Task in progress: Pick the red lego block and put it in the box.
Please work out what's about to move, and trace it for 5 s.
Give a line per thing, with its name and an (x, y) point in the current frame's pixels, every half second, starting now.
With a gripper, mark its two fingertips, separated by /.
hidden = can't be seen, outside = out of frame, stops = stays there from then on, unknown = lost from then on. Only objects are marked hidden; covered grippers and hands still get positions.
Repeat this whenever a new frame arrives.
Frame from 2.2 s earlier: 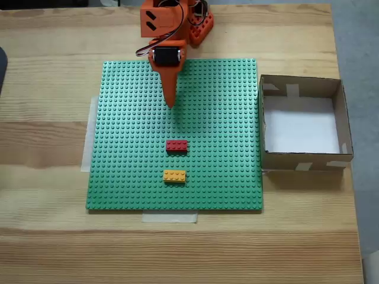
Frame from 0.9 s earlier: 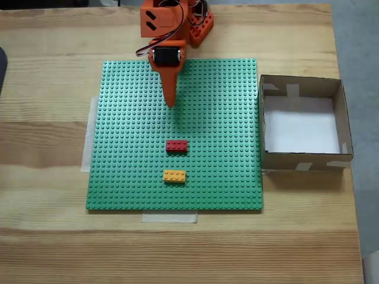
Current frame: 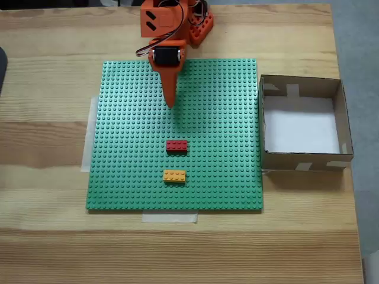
gripper: (170, 110)/(170, 110) (170, 110)/(170, 110) (170, 110)/(170, 110) (170, 110)/(170, 110) (170, 110)/(170, 110) (170, 110)/(170, 110) (170, 110)/(170, 110) (170, 110)/(170, 110) (169, 107)/(169, 107) (170, 111)/(170, 111) (170, 121)/(168, 135)

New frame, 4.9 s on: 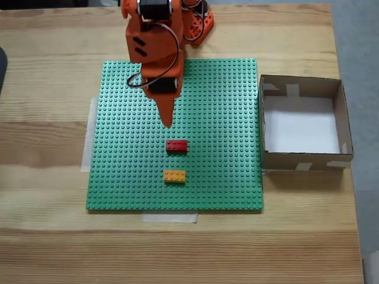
red lego block: (176, 146) (176, 146) (176, 146) (176, 146) (177, 145) (178, 144) (178, 143) (178, 138) (183, 128) (210, 109) (244, 93)
gripper: (171, 118)/(169, 128) (174, 125)/(171, 145) (178, 129)/(176, 150) (177, 138)/(175, 159) (176, 144)/(175, 164) (177, 142)/(175, 163) (176, 141)/(176, 149) (175, 137)/(175, 144) (179, 133)/(179, 139) (210, 110)/(211, 115) (245, 94)/(248, 98)

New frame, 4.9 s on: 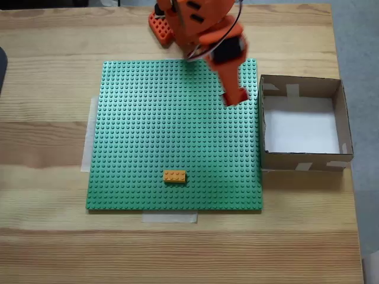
red lego block: (235, 97) (281, 79) (306, 72) (311, 84) (316, 95) (313, 108) (306, 121) (300, 124) (297, 128) (299, 131) (304, 135)
gripper: (234, 99)/(236, 103) (279, 83)/(283, 85) (306, 76)/(312, 78) (311, 78)/(317, 80) (318, 94)/(324, 96) (316, 112)/(321, 116) (306, 124)/(311, 129) (300, 128)/(305, 133) (297, 131)/(303, 136) (299, 134)/(308, 142) (319, 123)/(330, 129)

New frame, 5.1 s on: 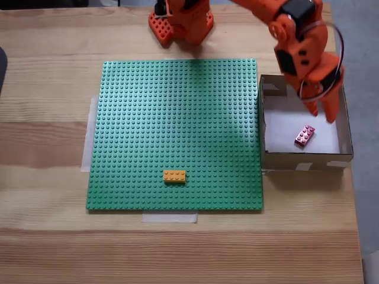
gripper: (321, 118)/(332, 124) (305, 100)/(310, 101) (242, 91)/(242, 91) (177, 87)/(177, 87) (172, 96)/(172, 96) (171, 112)/(171, 112) stops

